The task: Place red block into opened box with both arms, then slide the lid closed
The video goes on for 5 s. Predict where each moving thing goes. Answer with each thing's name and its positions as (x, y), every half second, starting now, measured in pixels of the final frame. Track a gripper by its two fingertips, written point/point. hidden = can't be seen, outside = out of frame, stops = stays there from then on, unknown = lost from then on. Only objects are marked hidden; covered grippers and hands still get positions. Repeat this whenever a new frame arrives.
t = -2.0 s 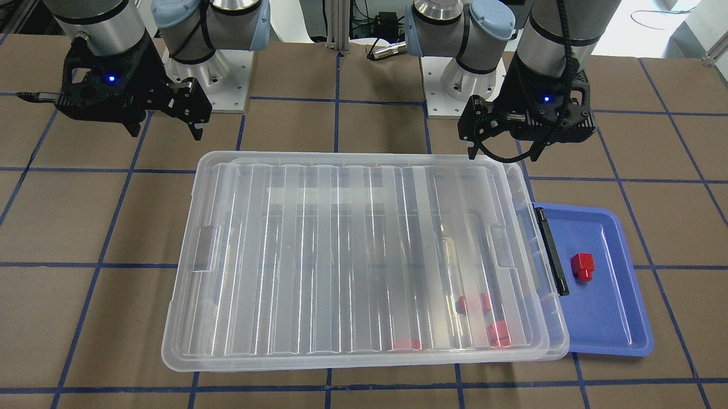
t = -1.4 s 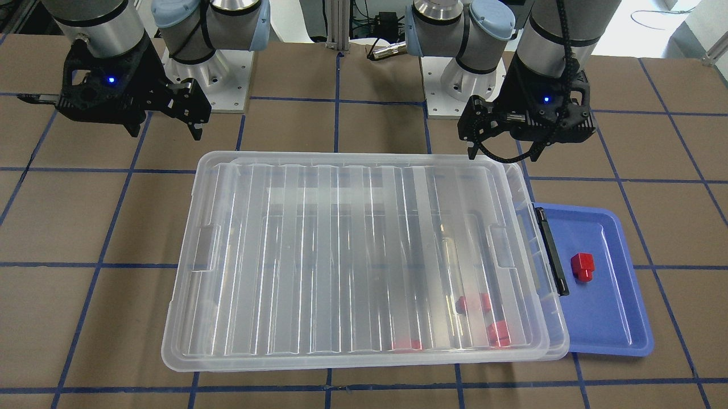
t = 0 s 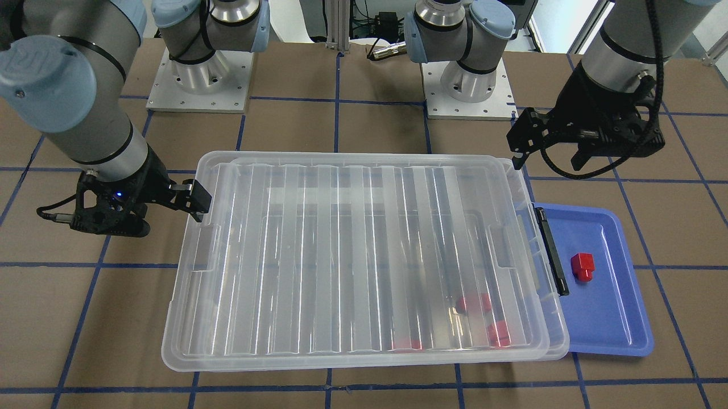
clear plastic lid: (357, 260) (352, 260) (347, 260) (321, 261) (297, 262) (273, 262) (257, 262) (252, 262) (248, 262) stops
red block: (582, 267) (582, 267) (582, 267) (582, 267) (582, 267) (582, 267) (582, 267) (582, 267) (594, 259) (608, 247) (603, 235)
robot's left gripper: (570, 167)/(517, 166) (612, 178)/(560, 176) (635, 198)/(589, 193) (643, 223)/(600, 216) (629, 248)/(589, 241) (614, 268)/(576, 261) (600, 268)/(565, 262) (587, 266)/(566, 263) (596, 264)/(582, 261) (620, 243)/(604, 241) (584, 223)/(566, 221)
robot's right gripper: (199, 216)/(147, 212) (203, 240)/(152, 236) (191, 247)/(141, 243) (162, 252)/(112, 244) (133, 255)/(84, 246) (108, 255)/(58, 247) (92, 254)/(41, 248) (87, 255)/(35, 249) (81, 255)/(28, 248) (72, 240)/(16, 233) (68, 182)/(7, 175)

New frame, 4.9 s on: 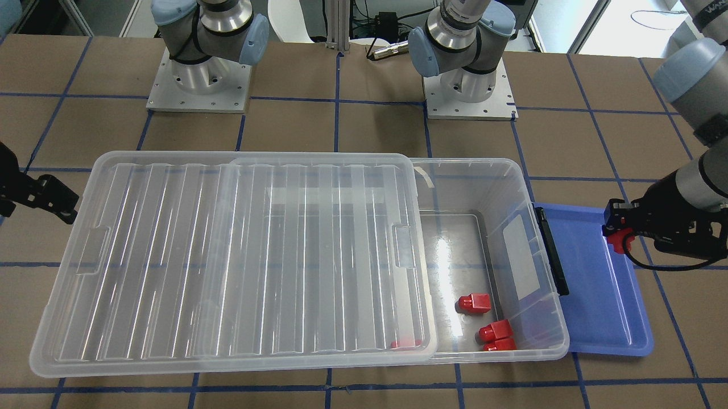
red block: (620, 239) (547, 225) (499, 228) (470, 240) (461, 244) (455, 247) stops
robot's left gripper: (602, 227)/(583, 224) (522, 213)/(504, 212) (488, 225)/(471, 224) (476, 236)/(460, 235) (464, 242)/(449, 241) (458, 242)/(444, 241) (465, 245)/(442, 245) (486, 243)/(443, 242) (509, 213)/(459, 213) (525, 179)/(470, 178) (529, 172)/(474, 171)
robot's right gripper: (68, 193)/(9, 185) (81, 157)/(19, 151) (85, 147)/(25, 140) (85, 146)/(25, 137) (85, 148)/(25, 140) (85, 149)/(25, 140) (83, 150)/(23, 141) (83, 151)/(23, 142) (84, 154)/(24, 145) (69, 188)/(13, 178) (53, 231)/outside

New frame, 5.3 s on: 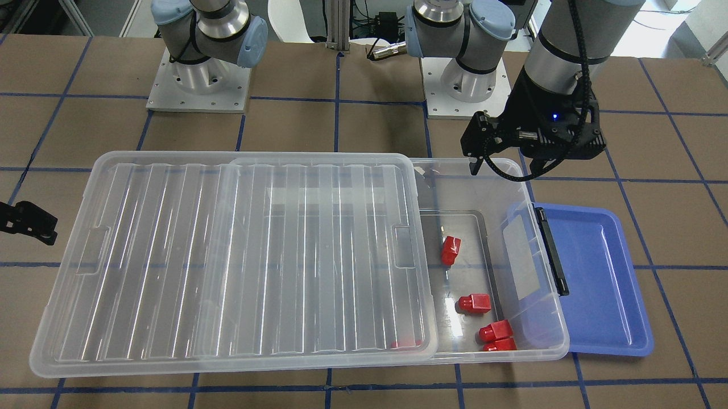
clear plastic lid: (242, 262) (242, 262) (242, 262) (249, 262) (266, 262) (302, 262) (337, 261) (349, 261) (356, 260) stops
robot's left gripper: (529, 172)/(474, 171) (530, 172)/(475, 171) (530, 172)/(475, 171) (531, 171)/(476, 170) (532, 171)/(478, 170) (531, 166)/(476, 165) (525, 140)/(472, 139) (524, 154)/(472, 154) (519, 146)/(468, 144) (534, 147)/(479, 146) (534, 148)/(479, 147)
robot's right gripper: (50, 239)/outside (45, 241)/outside (64, 237)/(11, 233) (74, 235)/(21, 233) (97, 236)/(44, 236) (126, 239)/(74, 237) (161, 240)/(110, 236) (181, 238)/(130, 234) (177, 236)/(125, 232) (162, 188)/(104, 183) (192, 150)/(136, 146)

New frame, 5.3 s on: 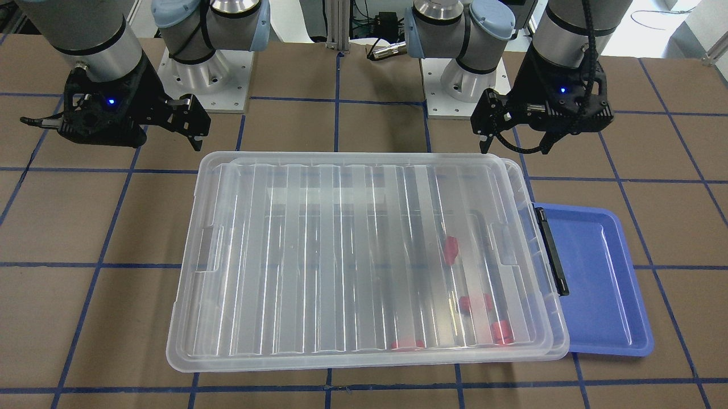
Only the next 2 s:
robot's left gripper: (539, 151)/(484, 150) (543, 158)/(487, 157) (548, 160)/(494, 160) stops

